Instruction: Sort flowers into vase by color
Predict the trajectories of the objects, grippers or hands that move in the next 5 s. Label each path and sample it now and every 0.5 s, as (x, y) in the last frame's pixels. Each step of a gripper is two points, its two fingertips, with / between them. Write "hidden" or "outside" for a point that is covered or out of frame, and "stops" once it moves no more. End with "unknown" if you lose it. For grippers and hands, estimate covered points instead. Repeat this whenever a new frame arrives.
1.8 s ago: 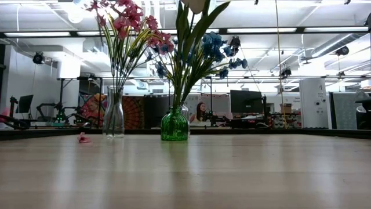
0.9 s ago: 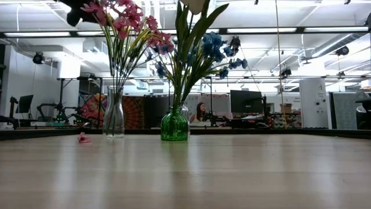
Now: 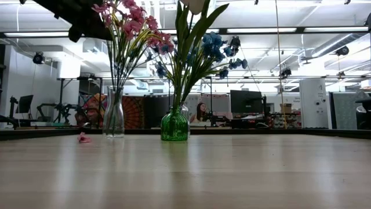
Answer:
pink flower stem: (110, 52) (111, 56) (117, 59) stops
robot's left gripper: (114, 39)/(114, 39) (111, 43)/(113, 42) (95, 40)/(100, 35) (79, 14)/(83, 4) outside outside outside outside outside outside outside

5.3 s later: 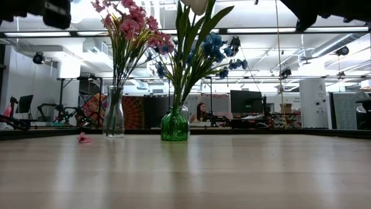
robot's left gripper: outside (69, 6)/(69, 6) (60, 27)/(60, 27) (74, 43)/(74, 43) (74, 49)/(74, 49) stops
robot's right gripper: outside outside/(293, 2) (297, 19)/(291, 29) (296, 28)/(290, 36) stops

